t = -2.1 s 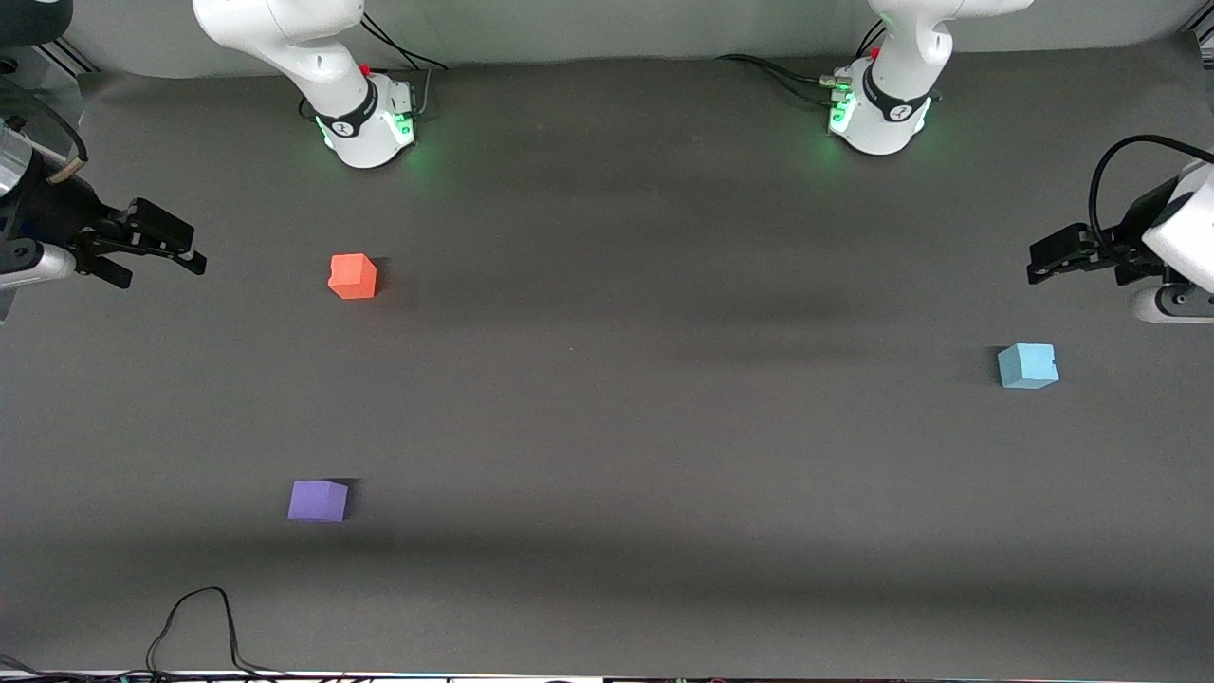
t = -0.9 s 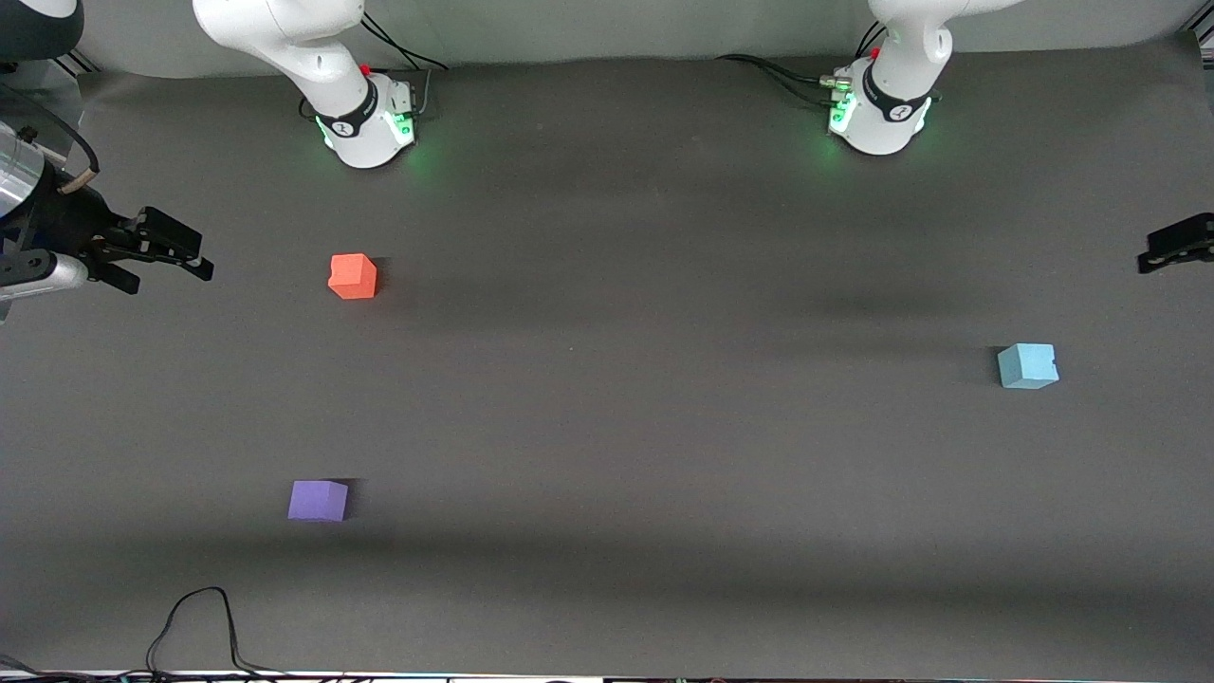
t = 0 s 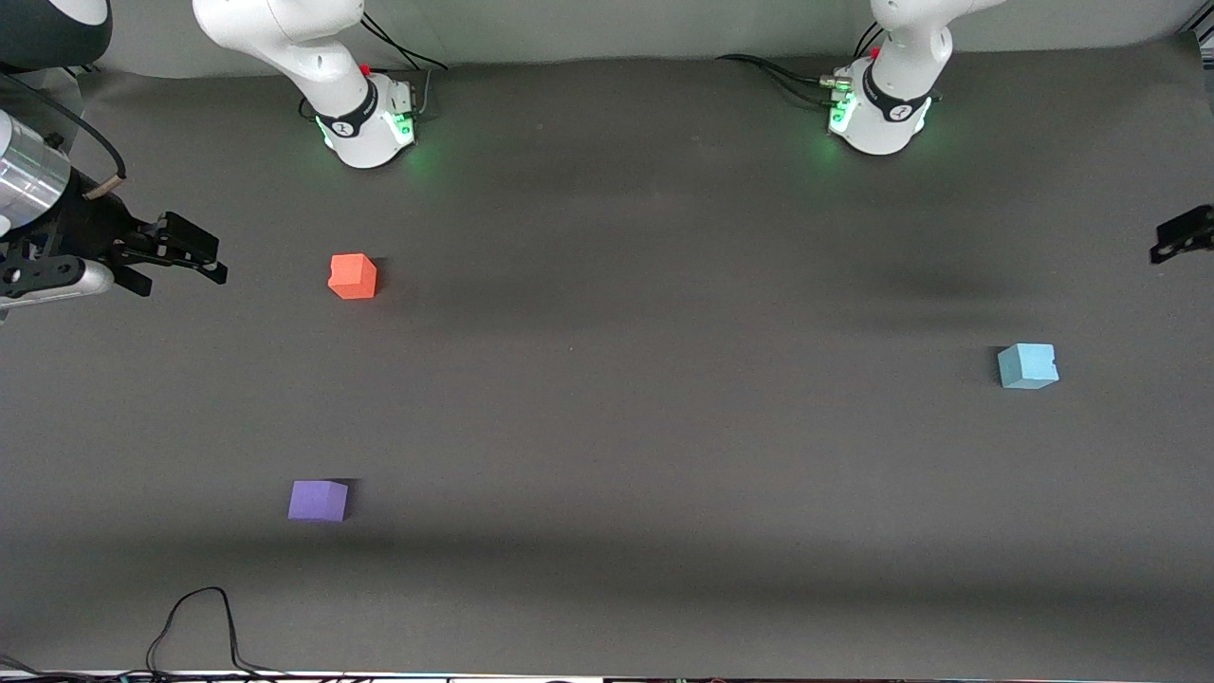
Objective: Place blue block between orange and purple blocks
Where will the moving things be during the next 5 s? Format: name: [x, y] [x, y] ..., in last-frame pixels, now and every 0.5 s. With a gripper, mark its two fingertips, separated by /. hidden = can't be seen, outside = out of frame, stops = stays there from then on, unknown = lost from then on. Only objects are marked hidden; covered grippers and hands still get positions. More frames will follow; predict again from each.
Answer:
light blue block: [1028, 366] [1028, 366] [1028, 366] [1027, 367] [1025, 368] [1055, 375] [1086, 362] hidden hidden [588, 337] [580, 340]
robot's left gripper: [1157, 258]/outside [1062, 323]/[1123, 330] [1024, 349]/[1080, 355] [1007, 358]/[1060, 359] [1007, 364]/[1042, 362] [1039, 374]/[1072, 372] [1076, 355]/[1118, 356] [837, 346]/[878, 340] [617, 329]/[650, 324] [568, 337]/[597, 335] [553, 337]/[601, 336]

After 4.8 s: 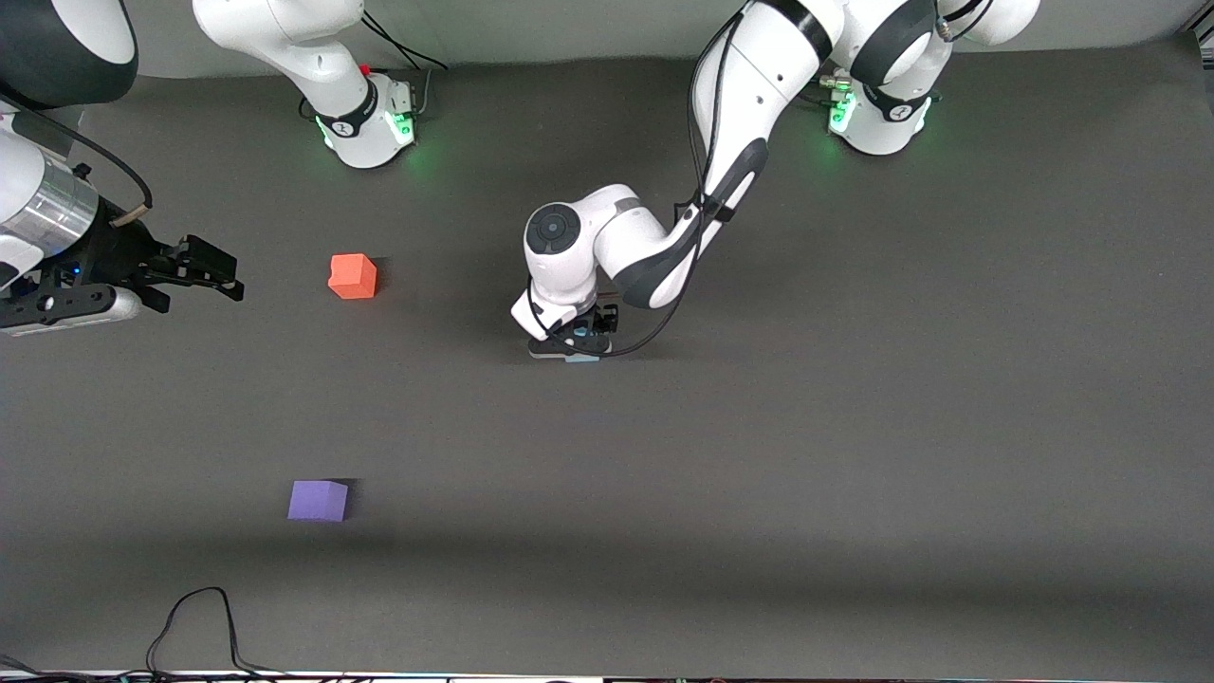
light blue block: [580, 340] [580, 340] [580, 340] [580, 340] [580, 340] [580, 340] [580, 340] [580, 340] [574, 338] [536, 321] [453, 278]
robot's left gripper: [562, 336]/[596, 335] [568, 354]/[621, 348] [754, 373]/[821, 365] [956, 330]/[1030, 328] [1033, 294]/[1112, 290] [1049, 281]/[1130, 277] [1052, 271]/[1134, 268] [1047, 254]/[1130, 254] [1047, 249]/[1131, 251] [1038, 249]/[1122, 252] [1037, 248]/[1120, 253]
robot's right gripper: [171, 305]/[239, 294] [174, 306]/[241, 294] [248, 292]/[313, 281] [460, 244]/[529, 237] [496, 256]/[562, 252] [535, 301]/[589, 297] [552, 328]/[600, 325] [555, 342]/[599, 340] [566, 348]/[595, 347] [524, 316]/[558, 318] [442, 266]/[483, 265]

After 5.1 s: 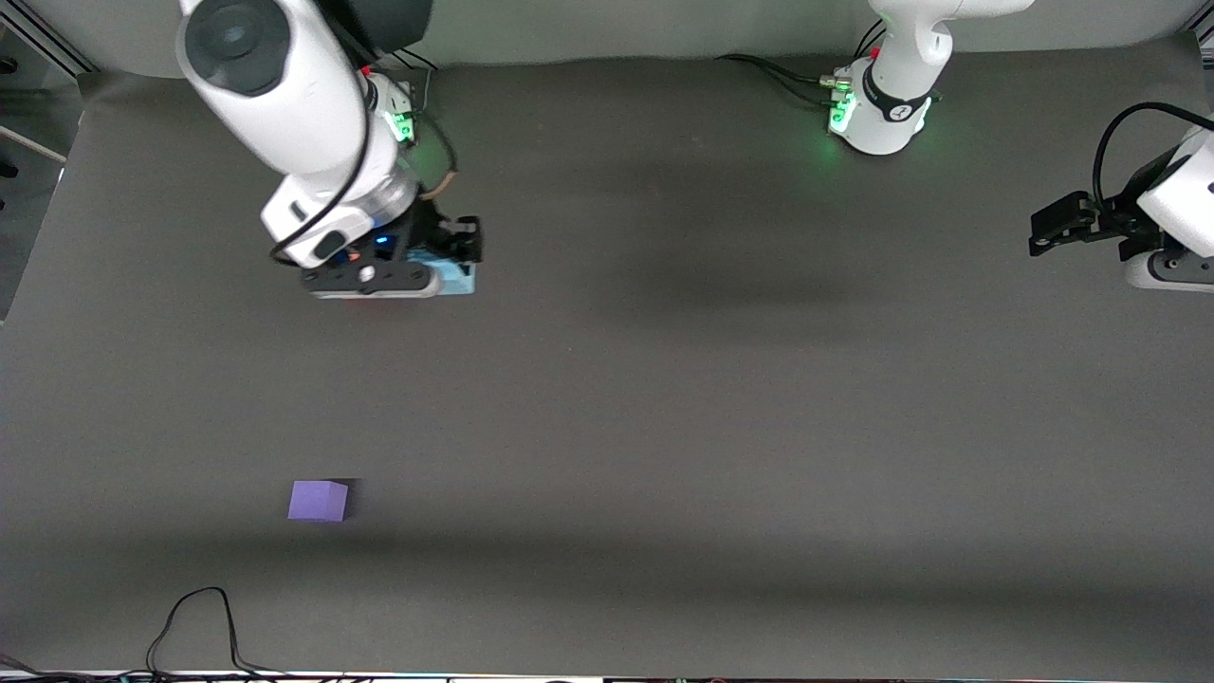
light blue block: [440, 271] [261, 286] [197, 286] [242, 346] [310, 388] [324, 394] [328, 393] stops
robot's right gripper: [427, 268]/[468, 267] [255, 290]/[294, 287] [184, 291]/[222, 287] [229, 350]/[264, 347] [305, 394]/[333, 390] [311, 402]/[339, 399] [322, 394]/[351, 391] [311, 394]/[356, 388] [258, 371]/[310, 361] [176, 314]/[243, 296] [140, 295]/[212, 277]

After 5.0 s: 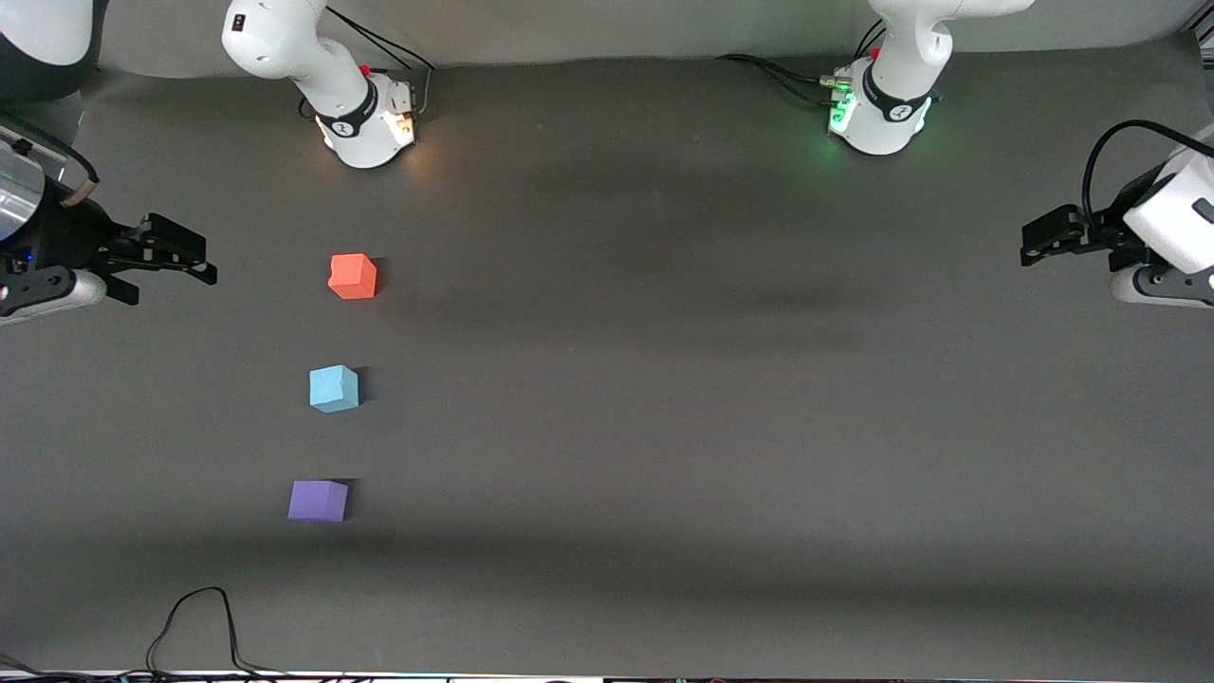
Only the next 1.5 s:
robot's right gripper: [141, 296]/[212, 277] [158, 317]/[227, 295] [165, 323]/[236, 298] [129, 288]/[199, 269]

